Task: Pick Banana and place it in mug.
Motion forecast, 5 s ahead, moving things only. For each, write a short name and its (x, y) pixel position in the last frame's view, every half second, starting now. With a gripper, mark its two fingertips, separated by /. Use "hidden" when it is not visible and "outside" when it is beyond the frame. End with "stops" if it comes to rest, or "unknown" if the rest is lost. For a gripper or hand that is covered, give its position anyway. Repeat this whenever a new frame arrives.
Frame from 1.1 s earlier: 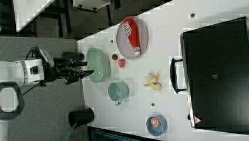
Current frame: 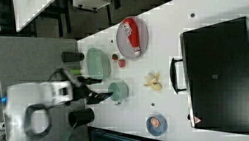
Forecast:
peeled plush banana: (153, 82) (153, 82) (153, 82) (154, 82) (153, 82) (152, 82) (141, 85) (114, 84) (108, 88) (102, 92) (102, 94)
robot gripper: (113, 93)/(102, 81) (136, 90)/(125, 81) (151, 87)/(140, 81) (155, 84)/(144, 79) (154, 83)/(146, 79) (153, 82)/(147, 80) (143, 84)/(139, 83) (117, 82)/(113, 81) (110, 86)/(106, 85) (104, 90)/(100, 90) (100, 92)/(96, 90)

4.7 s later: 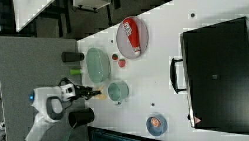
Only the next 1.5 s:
peeled plush banana: (99, 94) (104, 93) (110, 93) (115, 92)
robot gripper: (101, 92)/(98, 92) (100, 92)/(94, 89) (98, 93)/(91, 86) (97, 93)/(88, 83)

